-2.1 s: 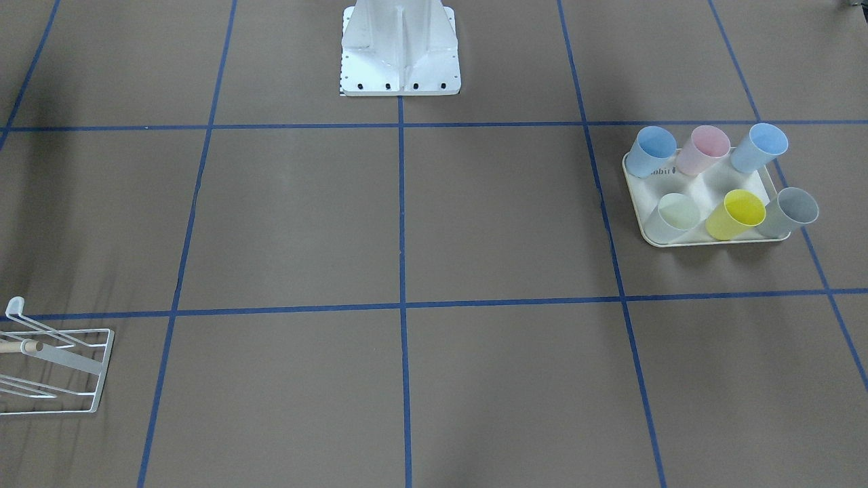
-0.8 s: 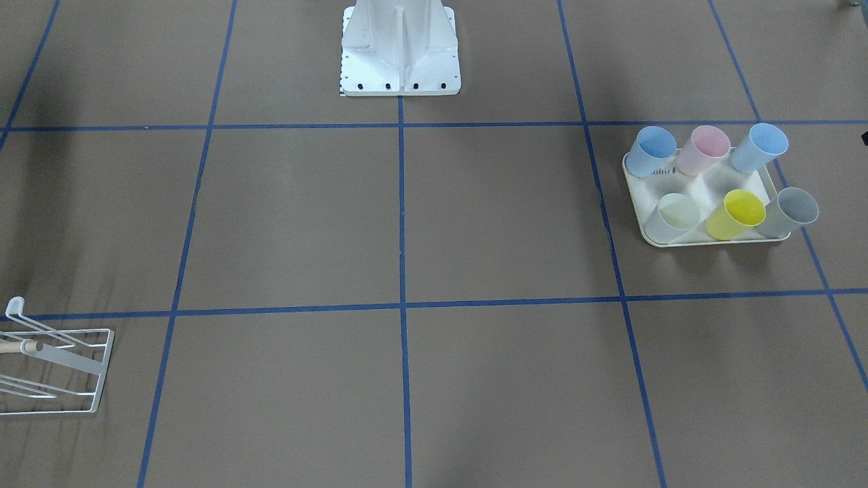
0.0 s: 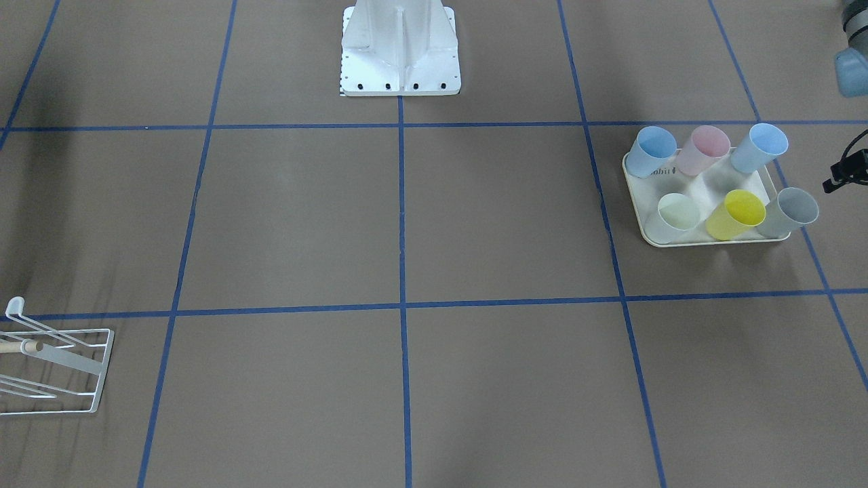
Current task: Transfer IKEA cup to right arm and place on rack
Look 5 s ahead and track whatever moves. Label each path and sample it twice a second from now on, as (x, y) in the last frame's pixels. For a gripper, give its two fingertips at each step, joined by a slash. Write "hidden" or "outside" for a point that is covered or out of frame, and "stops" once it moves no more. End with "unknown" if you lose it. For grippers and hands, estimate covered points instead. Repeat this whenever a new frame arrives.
grey cup: (788, 213) (788, 213) (789, 211) (793, 204) (811, 192) (835, 178) (660, 151) (491, 129) (436, 121) (429, 115) (421, 99)
robot's left gripper: (864, 199)/(819, 196) (842, 205)/(799, 202) (817, 208)/(793, 206) (815, 201)/(813, 201) (857, 188)/(856, 187) (803, 161)/(801, 160) (630, 148)/(629, 148) (492, 126)/(490, 126) (438, 116)/(438, 116) (438, 115)/(438, 114) (423, 96)/(423, 95)
robot's right gripper: outside outside outside outside outside outside (98, 178)/(56, 200) (238, 149)/(202, 175) (348, 107)/(321, 131) (370, 68)/(366, 91) (365, 61)/(376, 80)

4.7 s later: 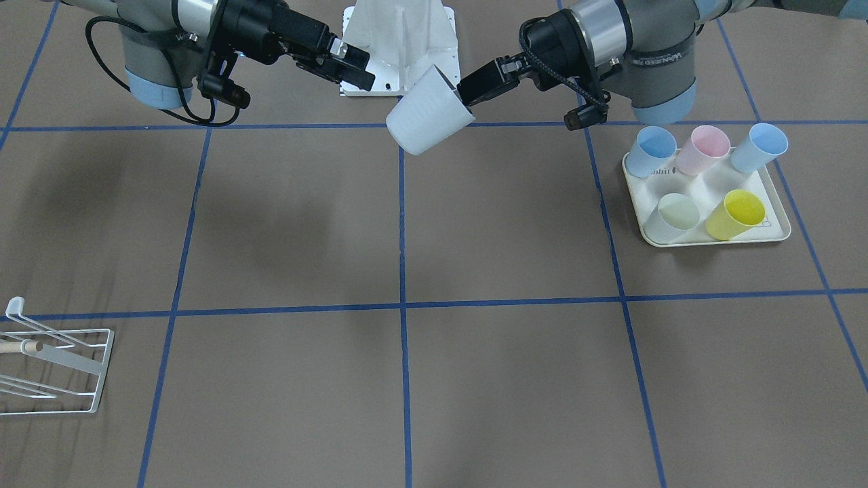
grey cup: (429, 111) (415, 89) (400, 67) (392, 54) (390, 51) (378, 58) (289, 110) (168, 180) (47, 249) (6, 279) (9, 287)
robot's left gripper: (434, 109)/(434, 108) (414, 86)/(414, 86) (402, 67)/(402, 66) (397, 55)/(397, 54) (393, 53)/(392, 51) (424, 74)/(419, 63) (541, 157)/(530, 144) (661, 235)/(638, 227) (753, 251)/(720, 244) (766, 248)/(732, 242) (773, 236)/(739, 229)
robot's right gripper: (368, 61)/(374, 82) (365, 62)/(377, 80) (365, 63)/(378, 80) (366, 63)/(378, 80) (372, 65)/(381, 78) (349, 79)/(358, 96) (230, 172)/(225, 195) (76, 252)/(48, 267) outside outside outside

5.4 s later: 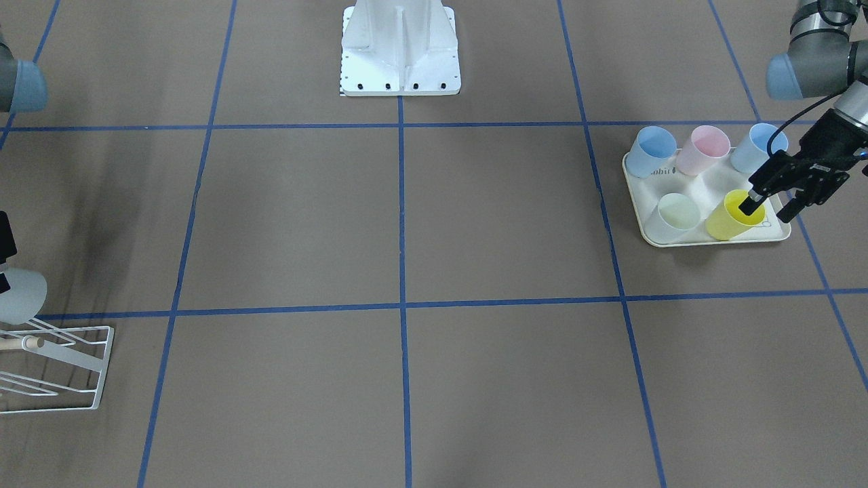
grey cup: (12, 294) (22, 303) (32, 312) stops
light blue cup: (759, 148) (759, 148) (759, 148) (759, 148) (758, 143) (755, 132) (752, 147) (748, 162) (649, 131) (520, 86) (439, 52)
robot's left gripper: (790, 203)/(753, 196) (812, 155)/(775, 153) (818, 128)/(782, 130) (799, 136)/(765, 137) (778, 144)/(766, 144) (769, 131)/(769, 131) (806, 133)/(806, 133) (777, 158)/(777, 158) (652, 154)/(652, 153) (498, 95)/(498, 94) (429, 39)/(429, 38)
robot's right gripper: (3, 297)/outside (13, 298)/outside (23, 287)/outside (29, 270)/outside (46, 244)/outside (77, 228)/(32, 246) (175, 180)/(152, 206) (260, 122)/(246, 154) (285, 76)/(278, 112) (313, 40)/(312, 79) (335, 4)/(340, 47)

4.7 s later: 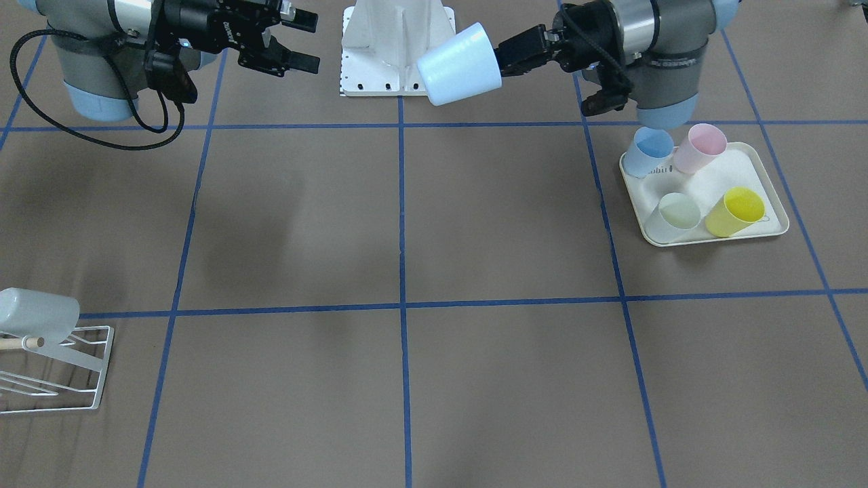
light blue cup: (460, 65) (422, 40) (384, 17) (363, 33) (341, 48) (325, 60) hidden hidden hidden hidden hidden
robot's left gripper: (459, 64)/(459, 64) (407, 23)/(407, 22) (387, 15)/(387, 14) (376, 15)/(376, 14) (380, 21)/(380, 13) (459, 91)/(463, 69) (570, 168)/(559, 148) (652, 214)/(627, 201) (693, 230)/(660, 221) stops
robot's right gripper: (322, 19)/(325, 61) outside/(350, 41) outside/(357, 38) outside/(365, 36) (361, 3)/(365, 33) (295, 77)/(299, 107) (172, 190)/(160, 213) (15, 260)/outside outside outside outside

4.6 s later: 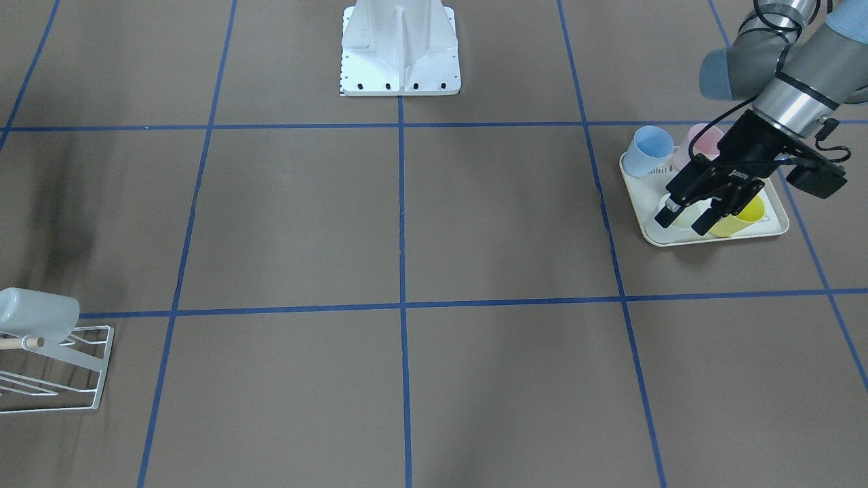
robot's left gripper: (696, 230)/(662, 222) (696, 230)/(662, 221) (696, 230)/(661, 221) (696, 230)/(662, 221) (729, 233)/(690, 224) (787, 203)/(745, 200) (789, 159)/(751, 159) (750, 144)/(714, 143) (732, 142)/(707, 141) (718, 129)/(717, 129) (747, 121)/(747, 121)
robot's right gripper: outside outside outside outside outside (9, 268)/outside (25, 252)/outside (31, 246)/outside (36, 239)/outside (37, 240)/outside (50, 234)/(15, 250)

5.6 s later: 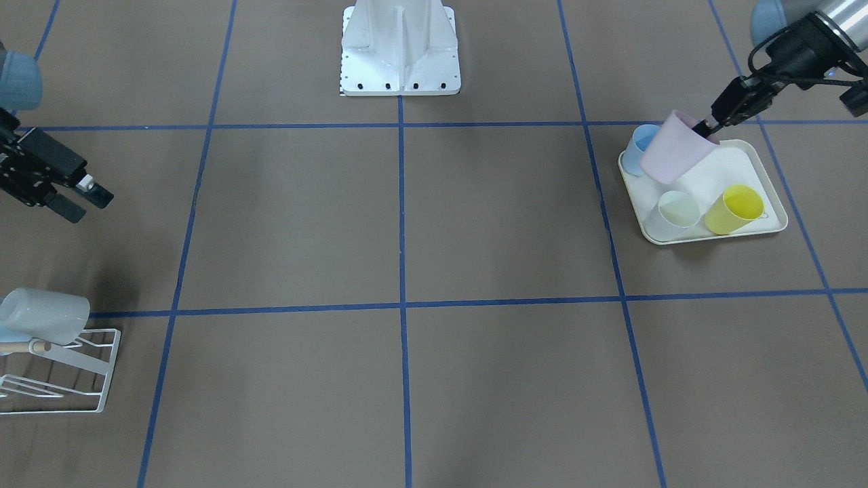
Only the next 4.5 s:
pink cup: (677, 148) (570, 136) (489, 118) (462, 87) (435, 55) (417, 34) (404, 22) (395, 19) (386, 18) (381, 16)
robot's left gripper: (698, 138)/(697, 138) (575, 138)/(575, 138) (502, 111)/(501, 111) (475, 82)/(475, 81) (448, 55)/(448, 54) (432, 31)/(432, 31) (419, 12)/(419, 12) (412, 8)/(413, 7) (401, 8)/(401, 7) (396, 9)/(396, 8)
robot's right gripper: (109, 201)/(83, 217) (157, 160)/(143, 177) (196, 120)/(192, 140) (247, 84)/(249, 113) (294, 51)/(299, 90) (330, 26)/(334, 73) (343, 10)/(350, 60) outside/(361, 49) outside/(365, 44) outside/(367, 41)

